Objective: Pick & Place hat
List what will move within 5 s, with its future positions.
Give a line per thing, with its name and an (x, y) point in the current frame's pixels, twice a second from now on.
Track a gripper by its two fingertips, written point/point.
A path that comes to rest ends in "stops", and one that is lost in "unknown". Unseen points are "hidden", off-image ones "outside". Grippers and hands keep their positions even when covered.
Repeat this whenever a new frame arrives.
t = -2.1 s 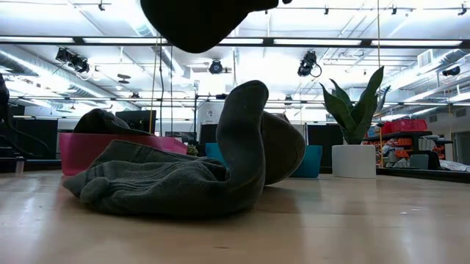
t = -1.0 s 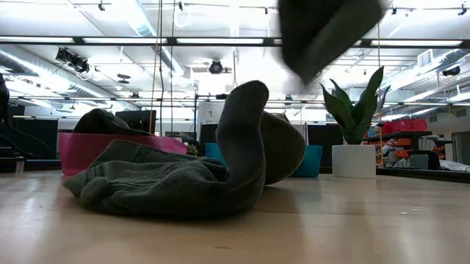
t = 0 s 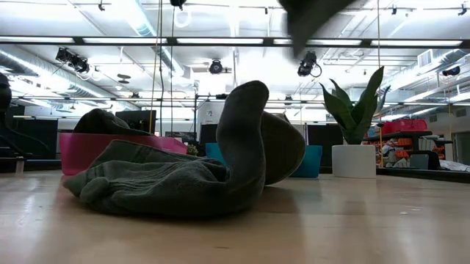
black cap: (312, 11) (262, 7) (226, 5) (206, 3) (199, 1) hidden hidden hidden (215, 6) (239, 14) (222, 16)
robot's right gripper: outside outside outside outside outside outside outside outside outside outside outside/(307, 8)

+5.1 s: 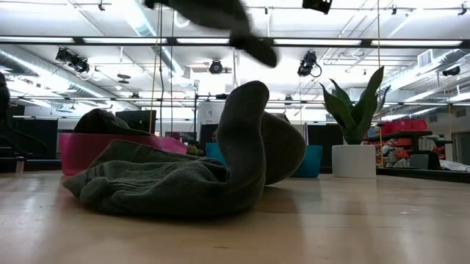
black cap: (217, 16) (155, 37) (163, 44) (163, 41) (179, 26) (193, 14) (202, 3) (198, 1) hidden hidden hidden
robot's left gripper: outside outside (167, 10)/(168, 9) (167, 2)/(168, 2) outside outside outside outside outside outside outside
robot's right gripper: outside/(307, 8) outside/(304, 6) outside/(298, 3) outside outside outside outside/(220, 7) outside outside outside outside

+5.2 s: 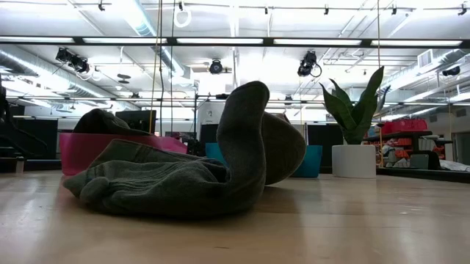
black cap: hidden (223, 1) (206, 4) (202, 6) (213, 5) (215, 5) (215, 4) (213, 6) (207, 13) (202, 27) (196, 41)
robot's left gripper: outside outside outside outside outside outside outside outside outside outside (168, 17)/(169, 17)

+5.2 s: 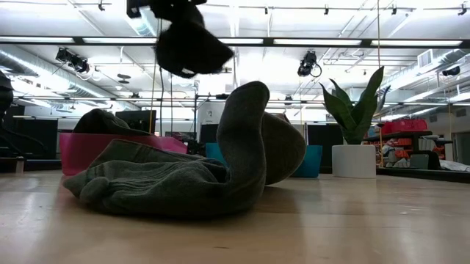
black cap: (194, 47) (175, 71) (156, 95) (137, 119) (135, 120) (131, 127) stops
robot's left gripper: (180, 21)/(182, 21) (137, 61)/(138, 60) (142, 86)/(143, 86) (121, 105)/(123, 105) (119, 102)/(120, 102) (125, 119)/(129, 121) (127, 106)/(152, 107) (121, 81)/(153, 73) (139, 58)/(163, 29) (101, 37)/outside (61, 89)/(140, 54)
robot's right gripper: outside outside outside outside outside outside outside outside outside outside outside/(300, 6)

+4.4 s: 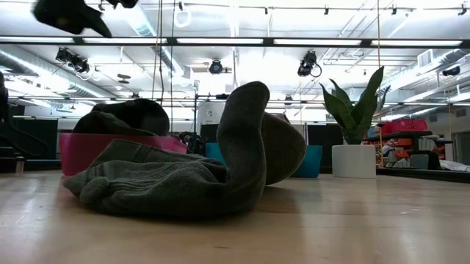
gray-green knit brimmed hat: (188, 158) (188, 158) (188, 158) (175, 158) (152, 156) (136, 155) (200, 82) (181, 38) (200, 20) (199, 22) (179, 47)
robot's left gripper: (111, 37)/outside (61, 73)/(134, 39) (31, 170)/(136, 134) (46, 195)/(136, 169) (42, 205)/(85, 199) (53, 184)/(54, 184) (145, 15)/(146, 14) outside outside outside (176, 4)/(176, 4)

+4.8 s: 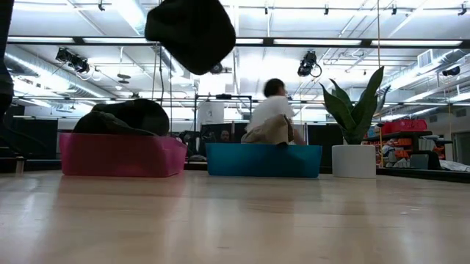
black cap: (131, 124) (131, 124) (131, 126) (133, 131) (135, 135) stops
gray-green knit brimmed hat: (191, 31) (162, 72) (129, 104) (131, 113) (134, 121) (134, 121) (134, 120) (133, 116) stops
robot's left gripper: outside (167, 33)/(166, 34) (145, 78)/(144, 78) (138, 108)/(137, 108) (152, 122)/(152, 122) (142, 144)/(141, 144) (156, 119)/(143, 121) (145, 102)/(126, 99) (145, 95)/(128, 85) (235, 30)/(238, 14) (252, 10)/(253, 10)

